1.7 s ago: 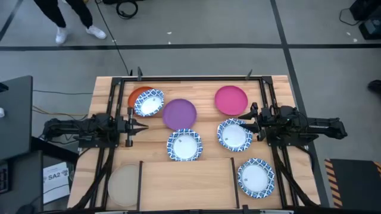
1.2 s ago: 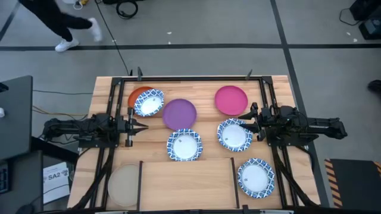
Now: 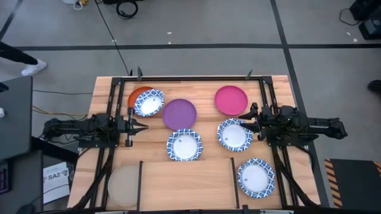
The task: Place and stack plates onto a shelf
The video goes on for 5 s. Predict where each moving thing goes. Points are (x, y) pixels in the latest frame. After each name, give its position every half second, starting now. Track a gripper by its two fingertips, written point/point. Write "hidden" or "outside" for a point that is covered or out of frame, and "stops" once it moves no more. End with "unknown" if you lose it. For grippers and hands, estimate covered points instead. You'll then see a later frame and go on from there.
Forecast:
blue patterned paper plate: (235, 135) (235, 135) (235, 135) (235, 135) (235, 135) (235, 135) (235, 134) (234, 133) (234, 132) (232, 128) (227, 117)
robot's right gripper: (239, 123)/(238, 117) (241, 114)/(240, 108) (240, 106)/(243, 102) (240, 111)/(244, 107) (239, 116)/(243, 112) (239, 122)/(242, 118) (240, 124)/(243, 121) (241, 124)/(242, 123) (241, 124)/(241, 124) (240, 120)/(240, 120) (235, 104)/(235, 104)

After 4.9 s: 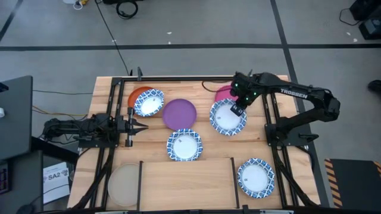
blue patterned paper plate: (228, 117) (221, 118) (217, 129) (218, 156) (218, 175) (219, 182) (220, 184) (217, 181) stops
robot's right gripper: (237, 107)/(237, 107) (228, 97)/(228, 97) (225, 119)/(225, 118) (225, 139)/(225, 139) (224, 162)/(224, 162) (224, 166)/(224, 165) (226, 168)/(226, 167) (226, 170)/(226, 165) (223, 167)/(223, 159) (218, 158)/(218, 150) (216, 152)/(215, 144)

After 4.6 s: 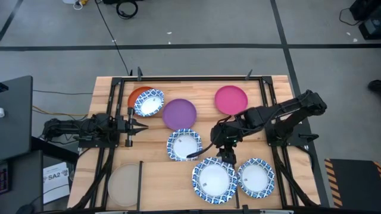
robot's left gripper: (149, 127)/(148, 128) (149, 127)/(148, 128) (147, 124)/(147, 125) (144, 108)/(146, 114) (147, 108)/(149, 114) (150, 104)/(154, 110) (153, 105)/(157, 110) (153, 108)/(157, 113) (152, 111)/(154, 115) (153, 113)/(154, 114) (155, 111)/(155, 112)
robot's right gripper: (218, 157)/(217, 149) (215, 151)/(214, 143) (212, 139)/(211, 132) (210, 129)/(210, 122) (208, 126)/(208, 119) (207, 126)/(208, 119) (207, 126)/(208, 119) (207, 126)/(208, 119) (207, 126)/(208, 119) (207, 126)/(208, 119) (206, 123)/(207, 116)

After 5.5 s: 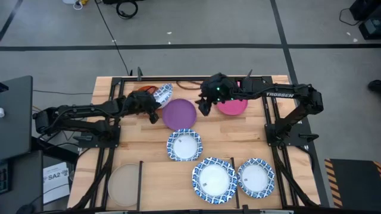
blue patterned paper plate: (160, 97) (167, 89) (168, 84) (168, 83) (169, 84) (169, 83) (169, 84) (169, 84) (169, 84) (167, 83) (169, 79)
robot's left gripper: (162, 104)/(162, 104) (166, 97)/(166, 97) (166, 95)/(166, 95) (167, 99)/(167, 100) stops
robot's right gripper: (195, 102)/(199, 96) (187, 84)/(192, 80) (187, 80)/(192, 77) (187, 80)/(192, 77) (186, 84)/(190, 82) (182, 85)/(187, 83) (178, 82)/(183, 80) (179, 82)/(181, 81) (180, 82)/(180, 82) (181, 81)/(181, 81) (183, 76)/(183, 76)

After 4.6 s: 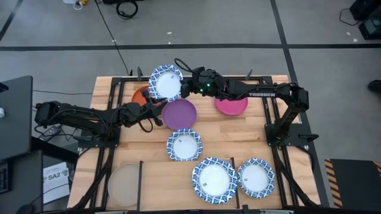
blue patterned paper plate: (166, 83) (170, 78) (177, 65) (190, 67) (198, 103) (207, 140) (215, 176) stops
robot's right gripper: (181, 80)/(181, 80) (183, 75)/(183, 75) (191, 63)/(191, 63) (206, 64)/(206, 64) (213, 93)/(213, 93) (224, 135)/(224, 135) (223, 161)/(223, 161) (222, 165)/(222, 165) (222, 165)/(222, 164) (220, 164)/(221, 162) (220, 164)/(220, 160)

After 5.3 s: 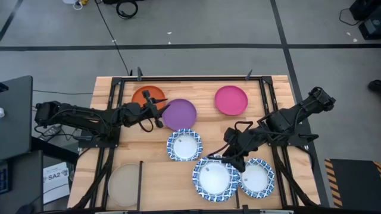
robot's left gripper: (168, 99)/(170, 104) (168, 99)/(170, 104) (168, 99)/(170, 104) (167, 98)/(170, 103) (165, 98)/(168, 102) (156, 103)/(158, 107) (149, 108)/(151, 112) (149, 111)/(151, 115) (150, 112)/(151, 116) (150, 114)/(150, 118) (149, 114)/(149, 114)
robot's right gripper: (222, 162)/(223, 156) (223, 153)/(225, 147) (222, 138)/(223, 132) (222, 122)/(224, 116) (222, 114)/(224, 109) stops

